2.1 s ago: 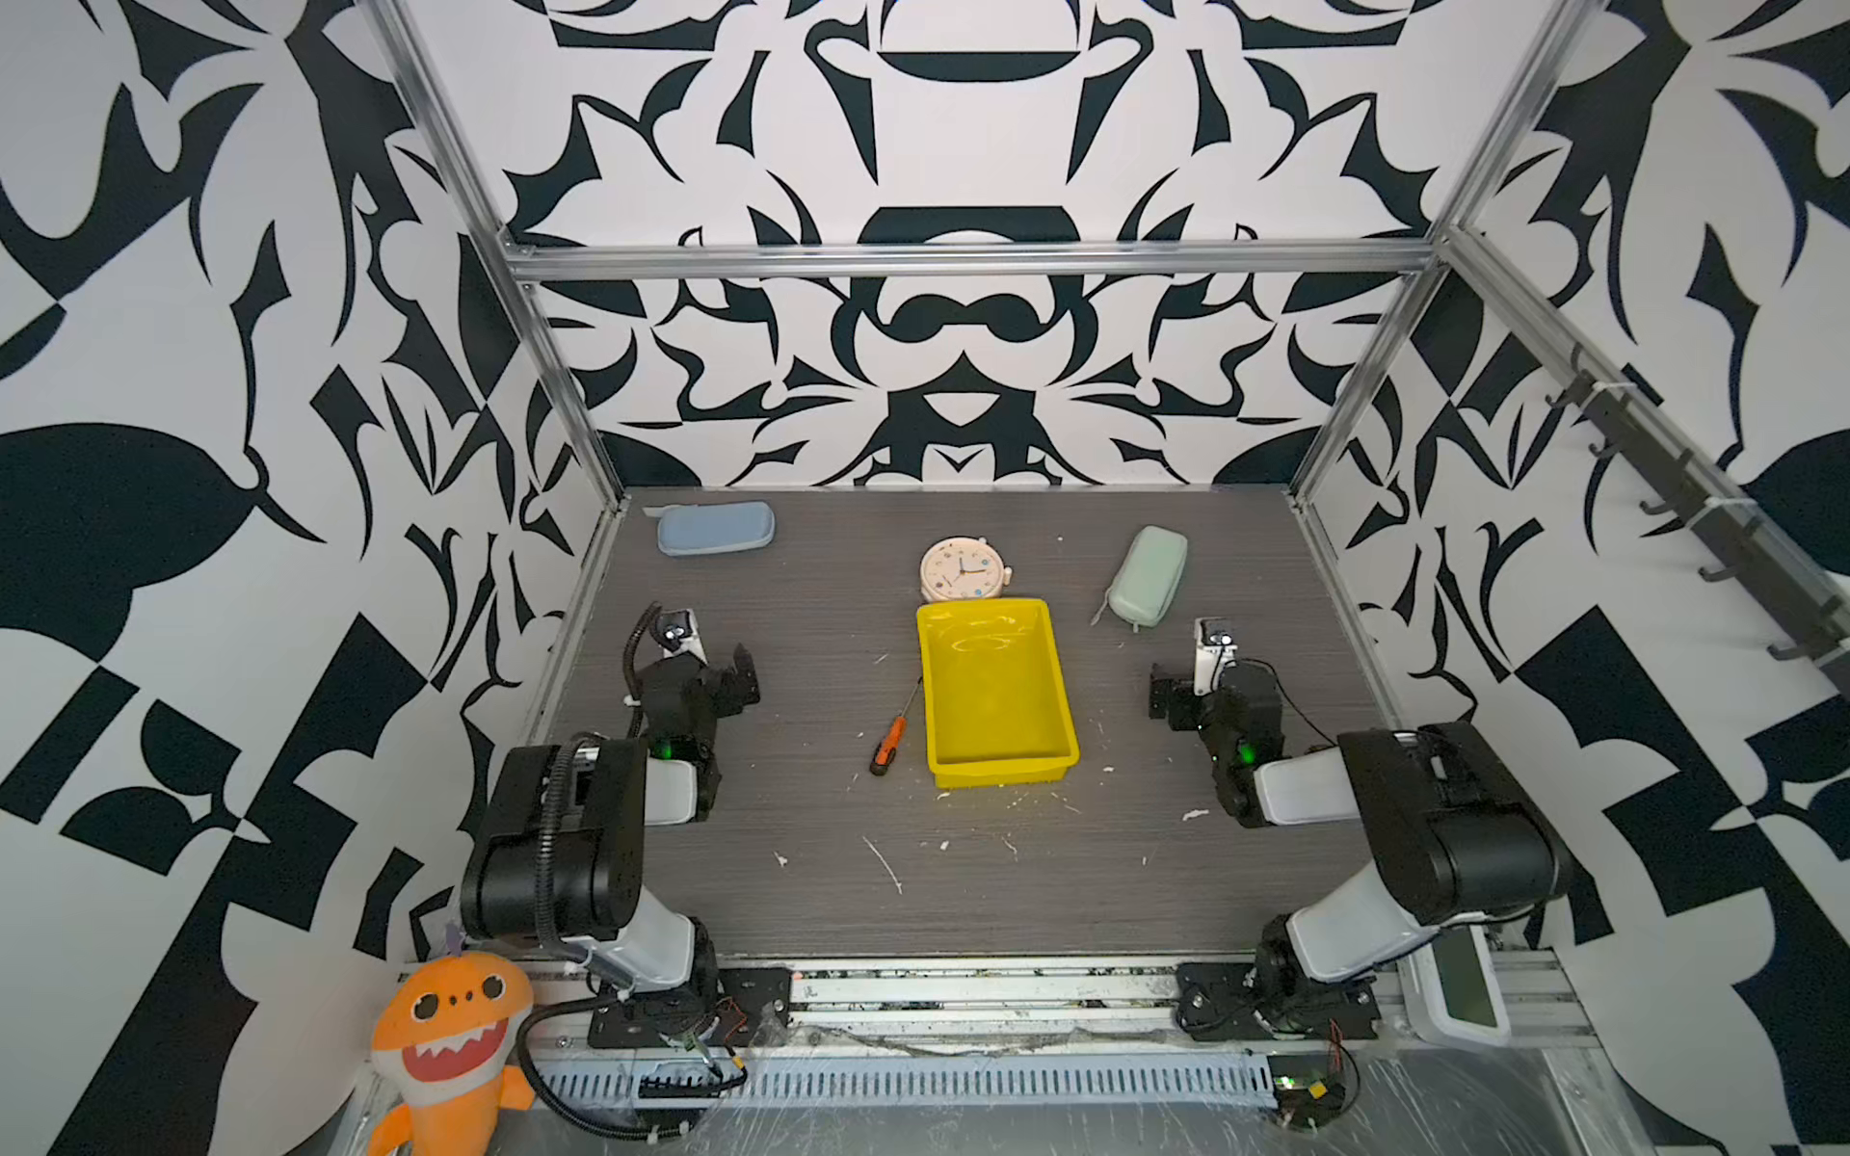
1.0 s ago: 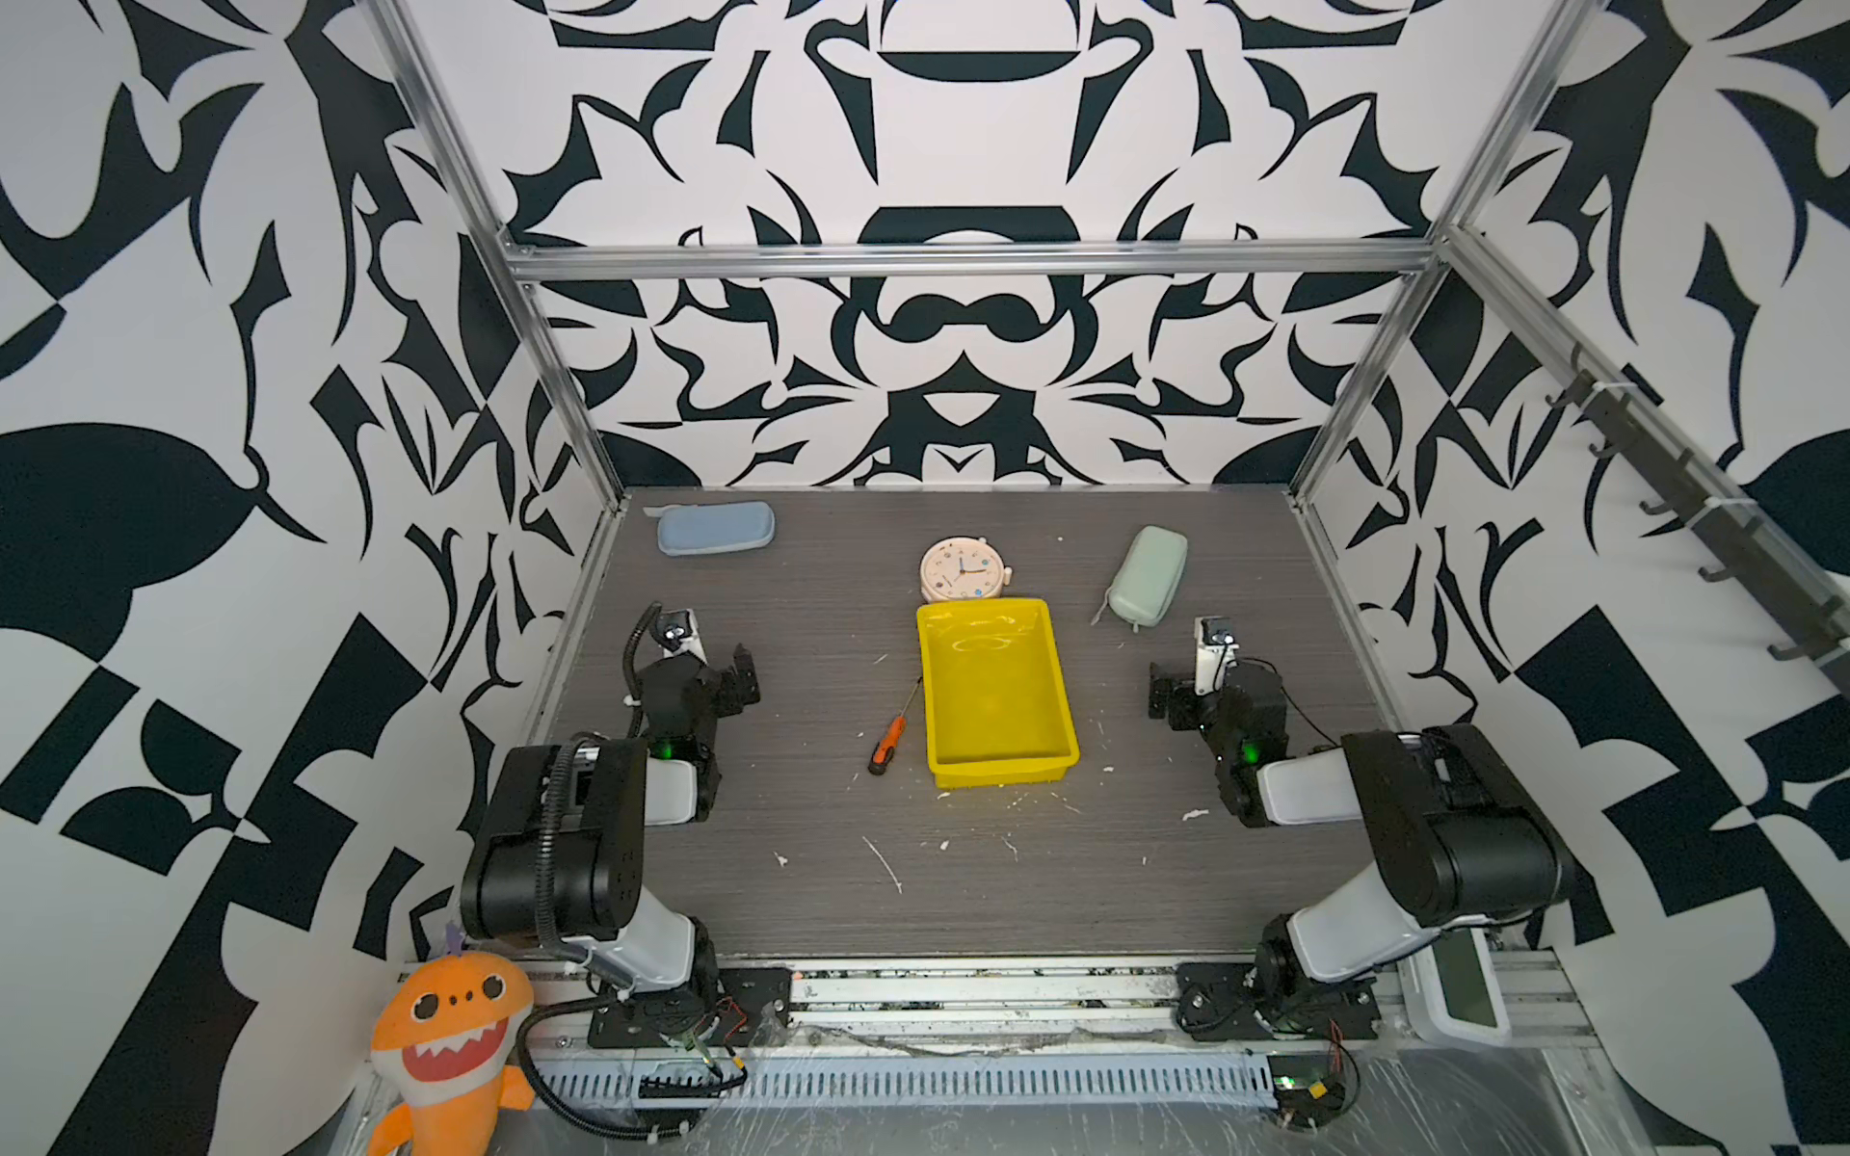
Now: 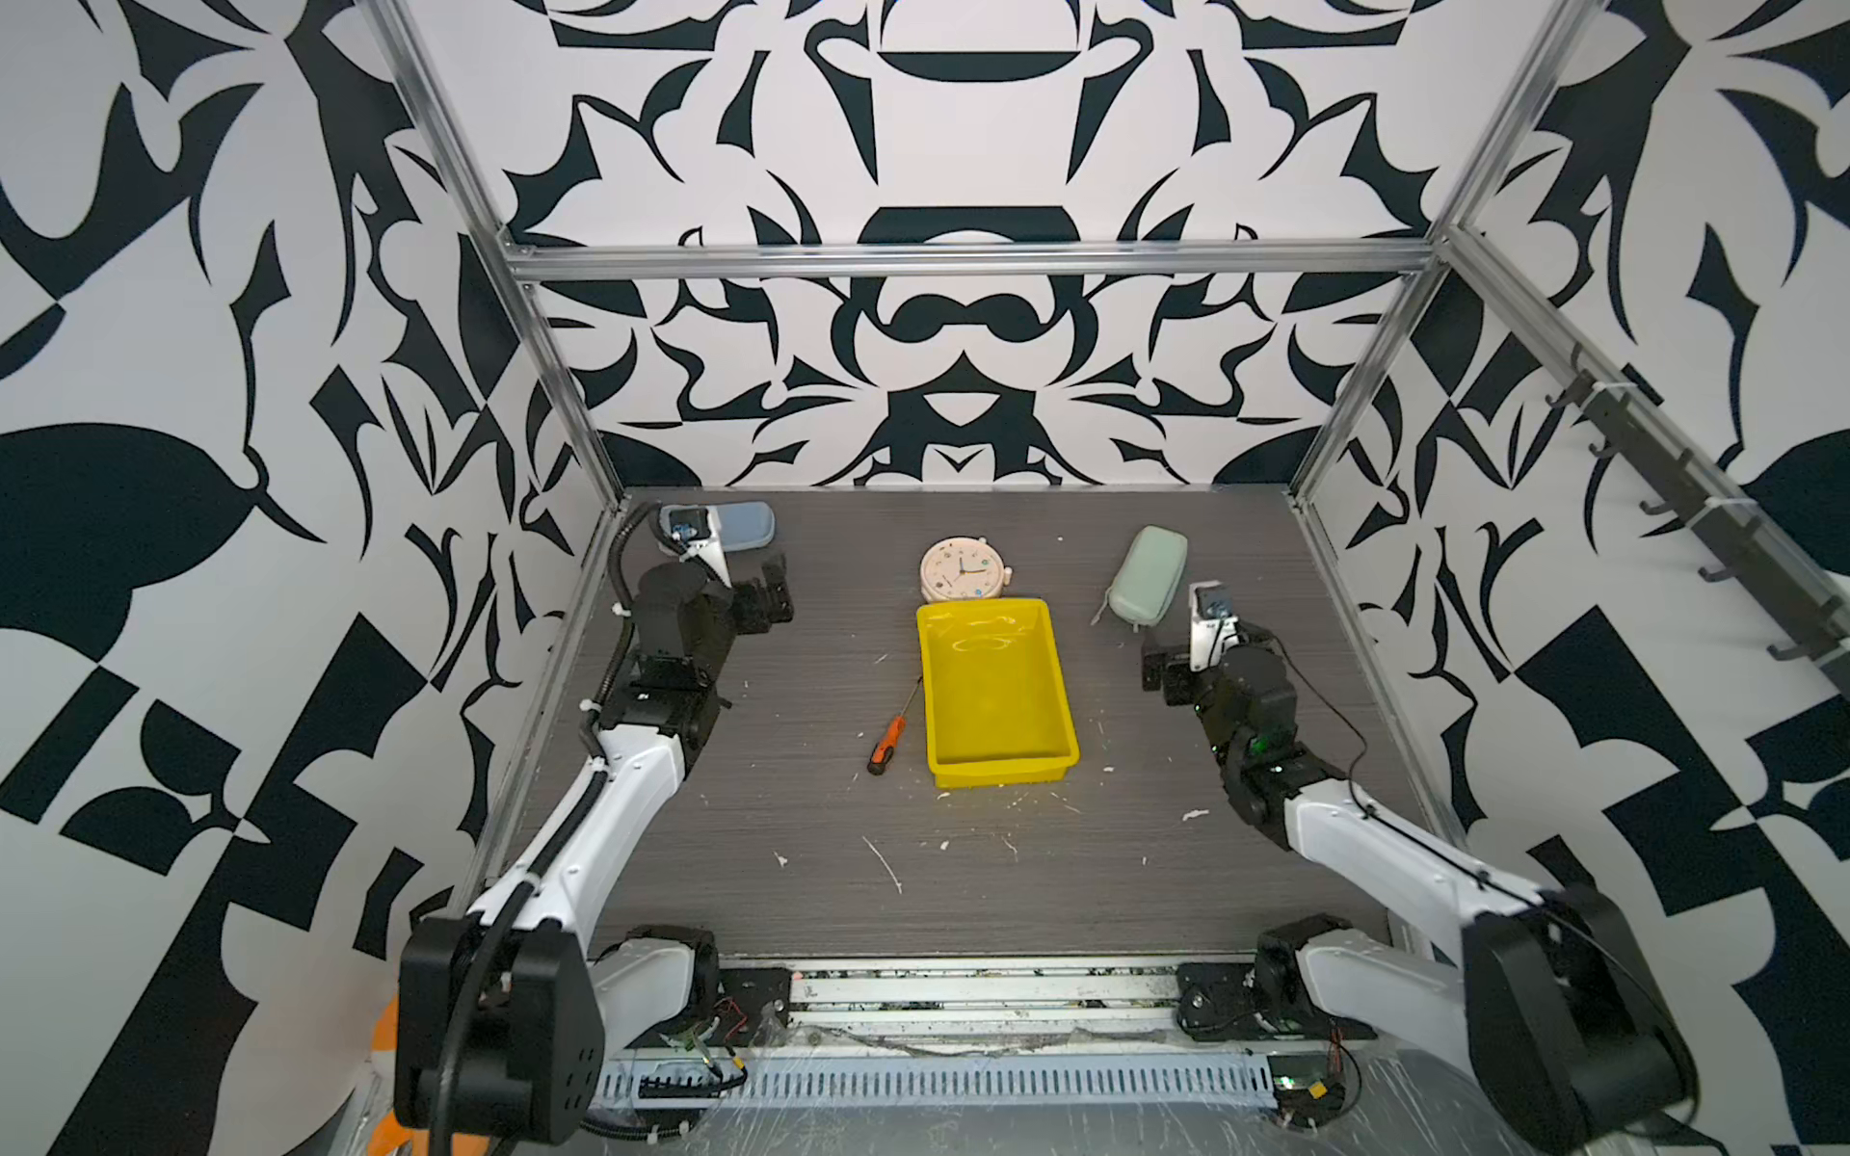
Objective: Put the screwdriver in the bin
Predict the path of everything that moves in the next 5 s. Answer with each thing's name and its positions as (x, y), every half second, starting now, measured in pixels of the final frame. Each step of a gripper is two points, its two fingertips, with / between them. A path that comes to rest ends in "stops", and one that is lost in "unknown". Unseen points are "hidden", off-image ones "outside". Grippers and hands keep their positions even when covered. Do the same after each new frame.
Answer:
orange-handled screwdriver: (893, 734) (893, 734) (893, 734) (893, 734) (893, 734) (893, 734) (893, 734) (895, 725) (880, 705) (846, 685) hidden
left gripper: (697, 564)/(775, 558) (723, 616)/(792, 613) (688, 647)/(758, 638) (740, 689)/(806, 680) (817, 706)/(872, 727) (853, 712)/(896, 735) (856, 719)/(893, 743) (869, 722)/(896, 737) (864, 719)/(886, 726) (834, 712)/(859, 715) (956, 688)/(979, 694)
right gripper: (1148, 636)/(1226, 633) (1188, 688)/(1254, 708) (1205, 694)/(1260, 730) (1192, 693)/(1247, 727) (1163, 682)/(1224, 707) (1153, 682)/(1217, 702) (1152, 682)/(1216, 702) (1149, 682)/(1213, 701) (1150, 680)/(1214, 698) (1156, 674)/(1219, 694) (1165, 674)/(1228, 694)

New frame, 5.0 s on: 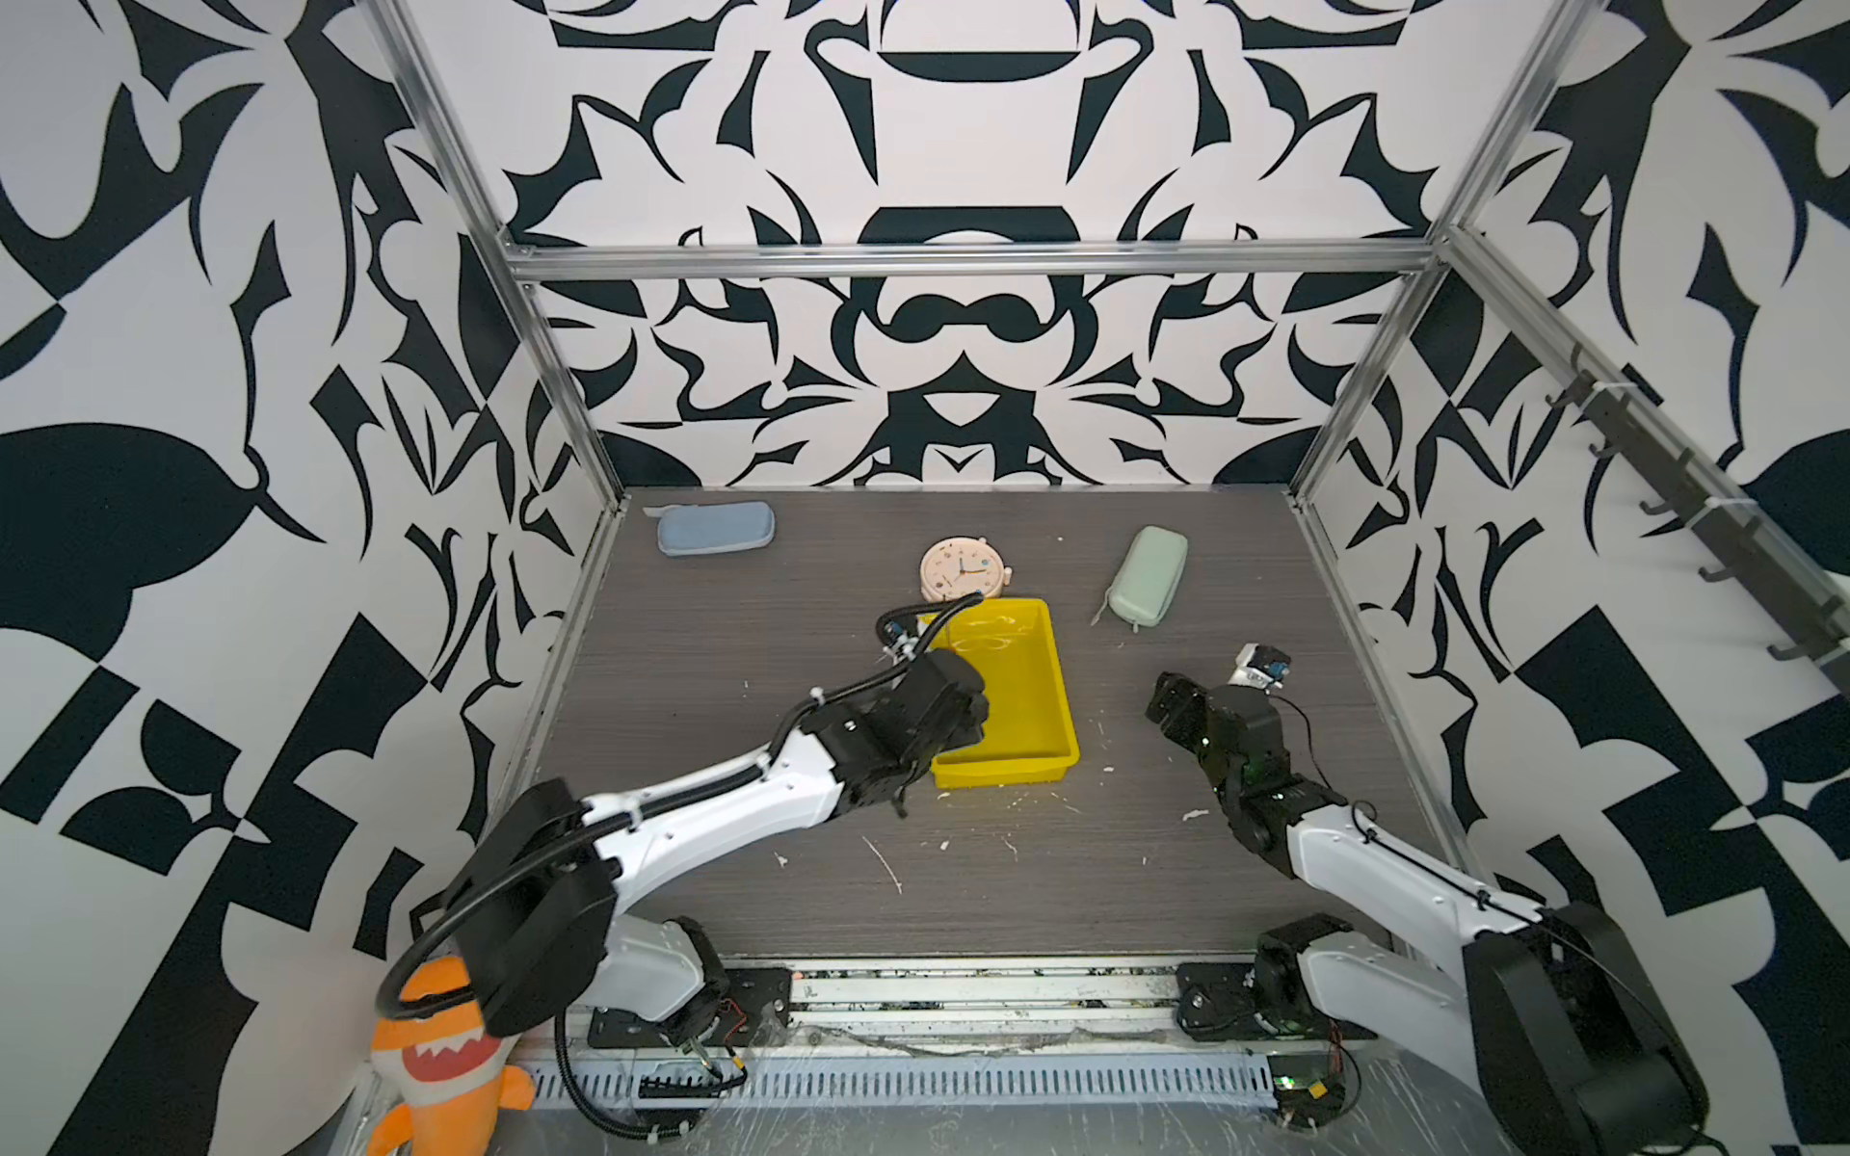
left gripper: (954, 688)/(977, 694) (980, 691)/(1003, 696) (983, 699)/(1006, 705) (964, 686)/(1028, 702) (763, 693)/(830, 689) (726, 730)/(796, 727) (722, 736)/(795, 731) (714, 739)/(789, 731) (716, 738)/(790, 730) (709, 724)/(786, 718) (683, 693)/(768, 682)
right gripper: (1165, 673)/(1229, 694) (1162, 682)/(1226, 702) (1162, 682)/(1226, 702) (1165, 677)/(1228, 697) (1165, 676)/(1229, 696) (1157, 666)/(1226, 687) (1162, 663)/(1233, 678) (1140, 667)/(1223, 658) (1151, 659)/(1232, 653) (1166, 653)/(1247, 653) (1167, 657)/(1248, 659)

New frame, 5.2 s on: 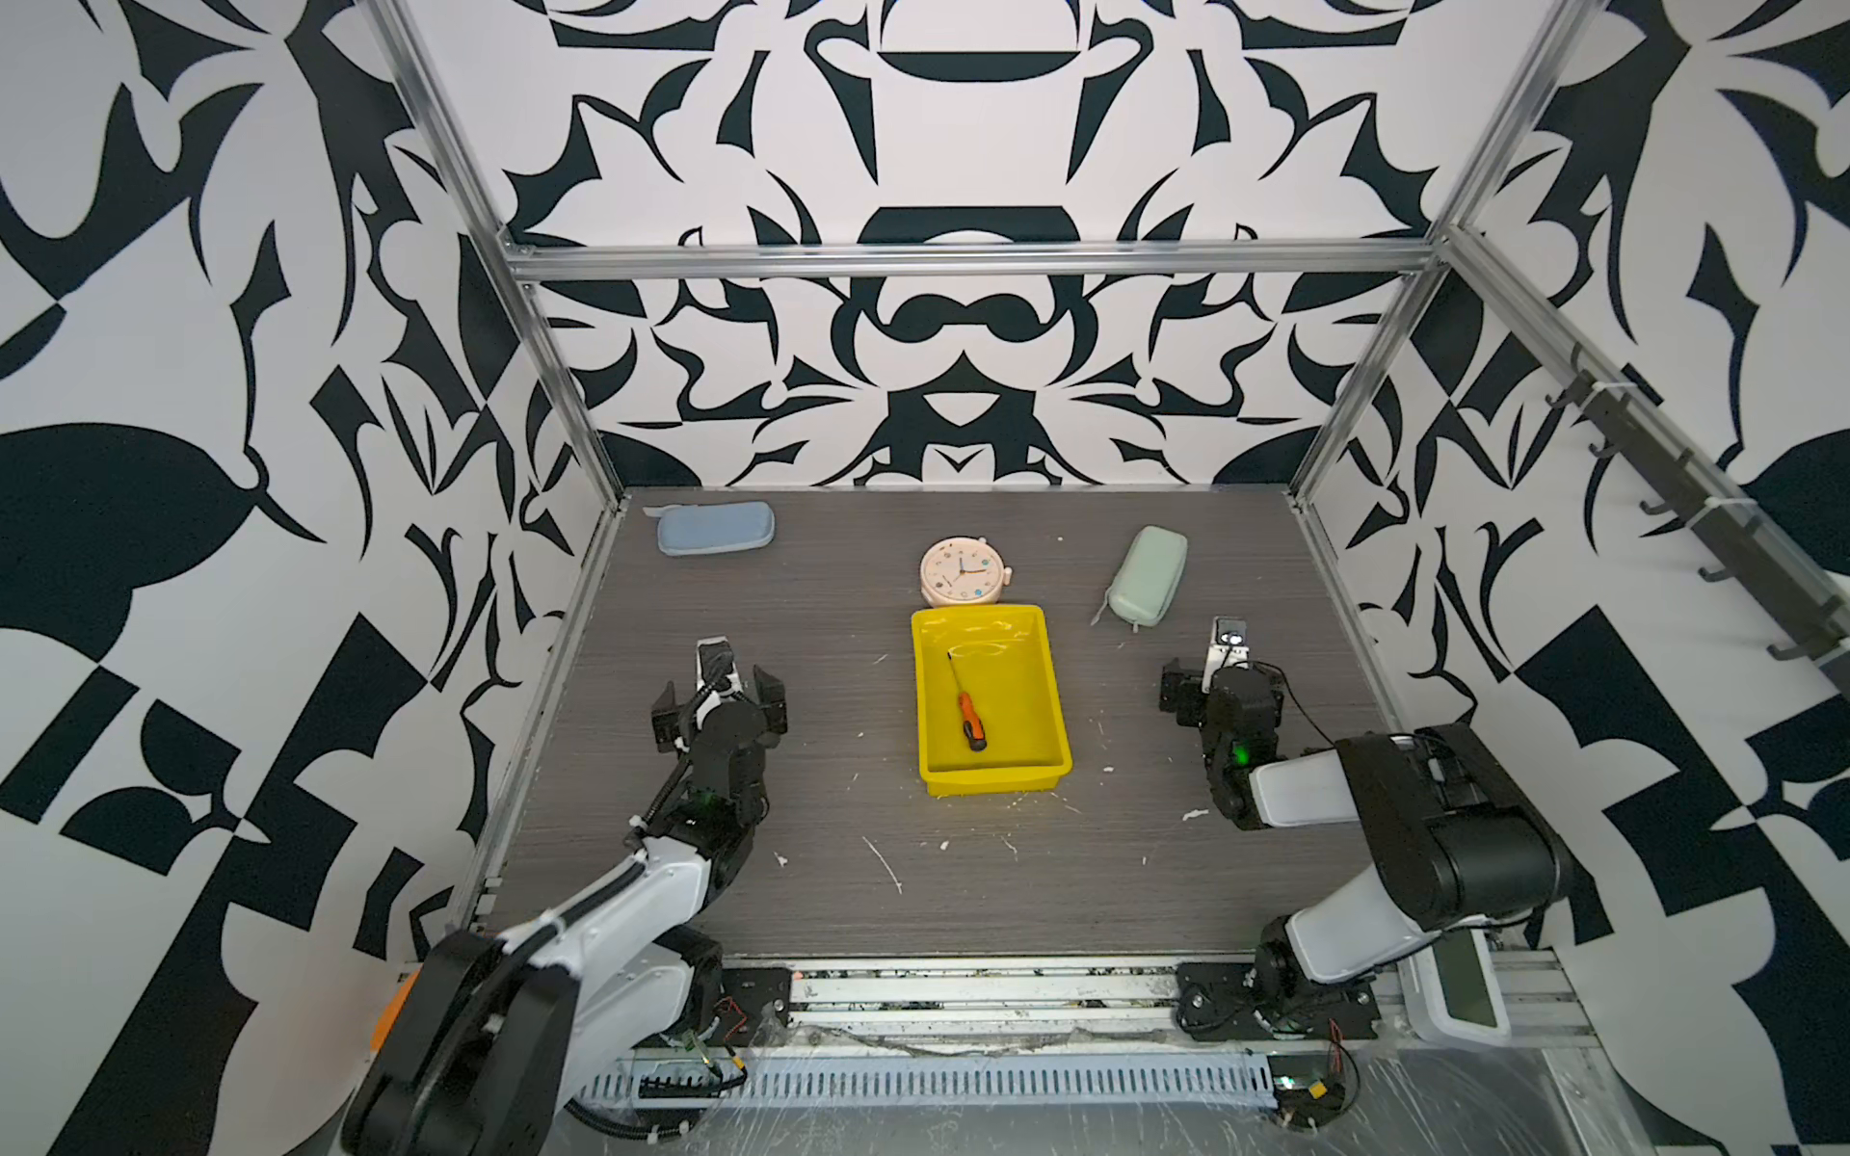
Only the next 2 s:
left gripper: (671, 679)/(760, 665) (651, 679)/(737, 661) (643, 668)/(726, 651) stops

